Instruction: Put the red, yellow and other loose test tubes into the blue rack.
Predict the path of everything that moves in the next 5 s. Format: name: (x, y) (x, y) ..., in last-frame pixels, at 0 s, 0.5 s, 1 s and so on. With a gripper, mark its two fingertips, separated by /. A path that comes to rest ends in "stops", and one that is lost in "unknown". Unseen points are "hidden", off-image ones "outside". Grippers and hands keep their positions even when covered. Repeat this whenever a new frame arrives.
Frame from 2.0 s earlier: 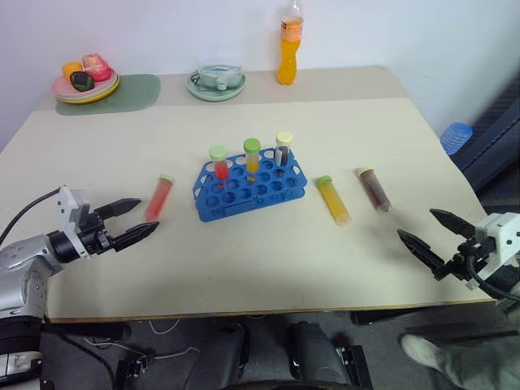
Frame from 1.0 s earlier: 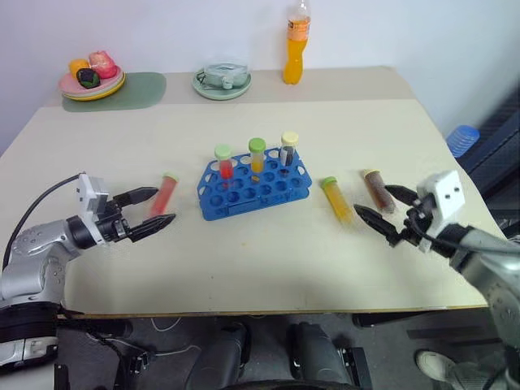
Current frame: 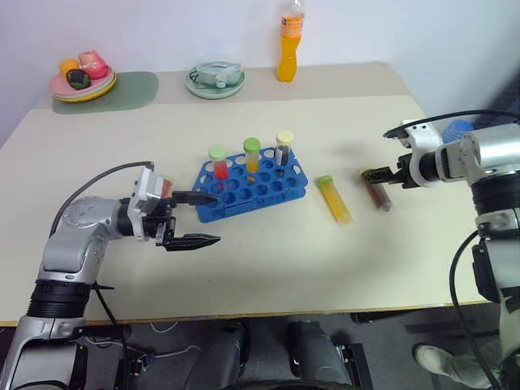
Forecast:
brown test tube with cream cap: (375, 189) (378, 188) (349, 184) (297, 170) (294, 158) (293, 157) (287, 163) (289, 168) (291, 172) stops
left gripper: (219, 199)/(221, 238) (219, 208)/(220, 248) (212, 206)/(216, 244) (199, 196)/(210, 228) (196, 184)/(212, 212) (197, 178)/(215, 206) (200, 178)/(219, 206) (209, 177)/(227, 206) (221, 182)/(236, 213) (230, 206)/(237, 242) (234, 223)/(237, 261)
right gripper: (365, 178)/(368, 171) (366, 185)/(372, 173) (337, 182)/(348, 172) (286, 169)/(302, 160) (283, 154)/(300, 148) (283, 152)/(300, 148) (278, 160)/(296, 154) (284, 171)/(308, 154) (302, 188)/(328, 161) (317, 189)/(330, 175) (317, 191)/(326, 183)

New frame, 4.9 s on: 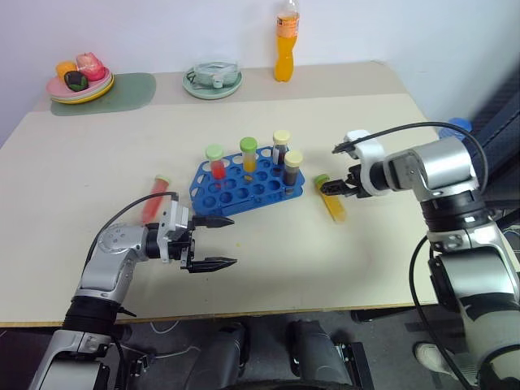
yellow test tube with green cap: (330, 198) (331, 198) (348, 200) (284, 219) (245, 166) (249, 166) (253, 165) (255, 171) (257, 175) (259, 178) (259, 180)
left gripper: (235, 222)/(237, 260) (229, 227)/(234, 266) (224, 232)/(229, 269) (220, 231)/(224, 266) (213, 226)/(220, 260) (215, 213)/(226, 246) (215, 203)/(228, 234) (202, 199)/(219, 228) (178, 187)/(200, 206) (152, 174)/(179, 181) (137, 163)/(167, 166)
right gripper: (319, 190)/(327, 183) (309, 193)/(323, 182) (329, 196)/(336, 184) (269, 220)/(284, 203) (231, 155)/(252, 147) (234, 156)/(255, 148) (238, 155)/(259, 149) (241, 160)/(261, 154) (258, 175)/(278, 159) (279, 192)/(298, 164) (290, 189)/(309, 149)

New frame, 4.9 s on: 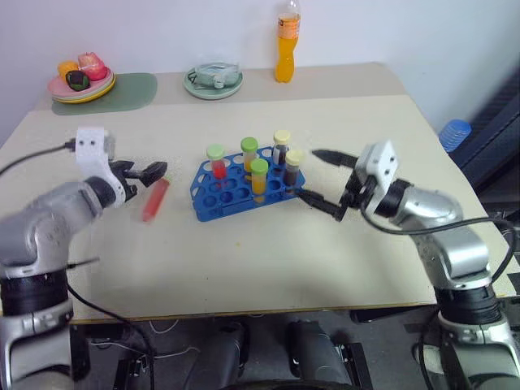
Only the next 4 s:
red test tube with pale green cap: (156, 199) (156, 199) (156, 200) (151, 202) (169, 179) (206, 173) (231, 176) (234, 184) (232, 187)
left gripper: (134, 163)/(167, 163) (148, 166)/(169, 176) (162, 169)/(171, 188) (160, 187)/(163, 196) (166, 167)/(182, 175) (199, 161)/(219, 170) (224, 167)/(242, 176) (227, 175)/(251, 193) (224, 176)/(251, 200)
right gripper: (292, 190)/(311, 151) (282, 185)/(300, 143) (271, 180)/(289, 134) (269, 180)/(288, 134) (285, 180)/(306, 141) (305, 167)/(333, 132) (318, 160)/(350, 126) (321, 161)/(355, 128) (322, 163)/(355, 129)

